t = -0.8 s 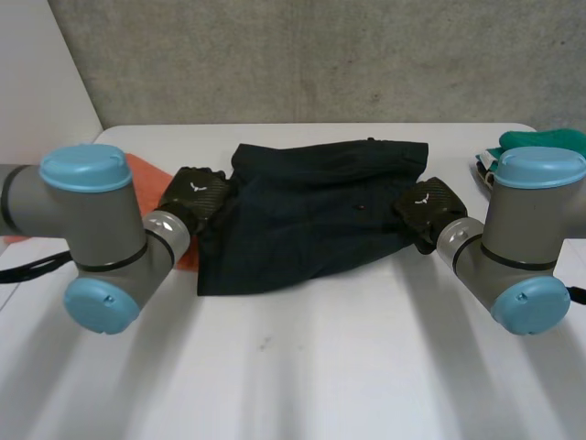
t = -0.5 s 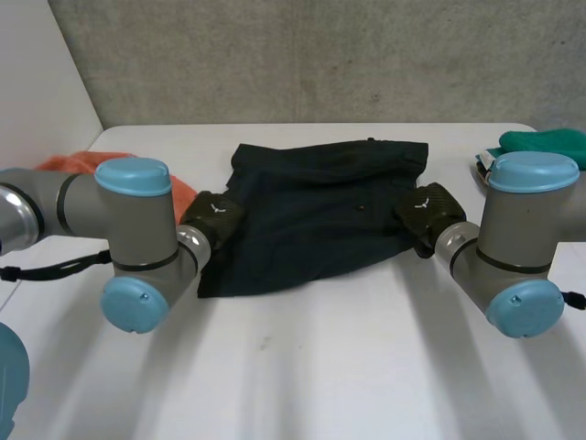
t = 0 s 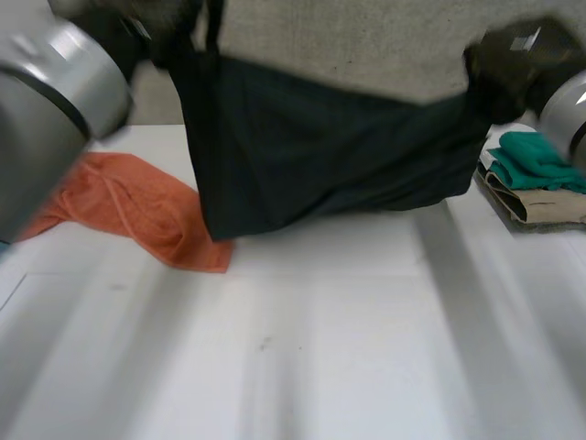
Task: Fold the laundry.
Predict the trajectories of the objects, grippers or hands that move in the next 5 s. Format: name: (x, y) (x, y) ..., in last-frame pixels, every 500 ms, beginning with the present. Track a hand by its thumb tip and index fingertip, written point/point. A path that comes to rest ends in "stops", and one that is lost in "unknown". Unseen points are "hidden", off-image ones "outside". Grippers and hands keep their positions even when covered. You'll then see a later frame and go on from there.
dark navy shorts: (320, 147) (325, 188) (298, 261) (299, 262) (298, 262) (295, 249) (293, 238) (301, 245) (329, 276) (346, 249) (340, 164)
left robot hand: (203, 66)/(213, 53) (192, 5)/(205, 0) (163, 104)/(156, 19) (273, 295)/(288, 218) (337, 374)/(359, 339) (304, 349)/(324, 315) (277, 329)/(296, 295) (271, 330)/(292, 297) (257, 333)/(276, 304) (234, 234)/(250, 213) (229, 123)/(241, 82)
right robot hand: (483, 108)/(472, 90) (453, 62)/(441, 38) (350, 159)/(333, 75) (451, 268)/(399, 214) (428, 260)/(406, 233) (425, 273)/(396, 226) (424, 274)/(390, 214) (436, 254)/(399, 206) (453, 316)/(419, 279) (465, 275)/(439, 249) (439, 128)/(424, 104)

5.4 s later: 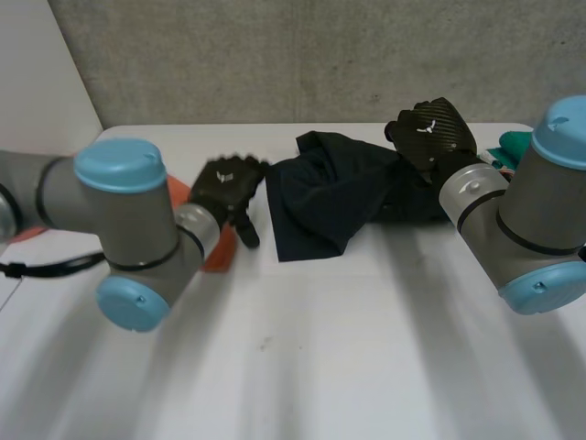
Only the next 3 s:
dark navy shorts: (353, 188) (366, 179) (362, 183) (359, 188) (329, 173) (320, 117) (302, 128)
left robot hand: (253, 244)/(266, 167) (288, 282)/(286, 220) (308, 260)/(291, 209) (295, 218)/(291, 191) (178, 92)/(190, 81) (193, 19)/(206, 15) (190, 93)/(203, 75)
right robot hand: (409, 170)/(392, 144) (392, 130)/(377, 108) (366, 117)/(348, 92) (377, 124)/(359, 101) (472, 126)/(457, 109) (441, 58)/(429, 36) (423, 115)/(408, 92)

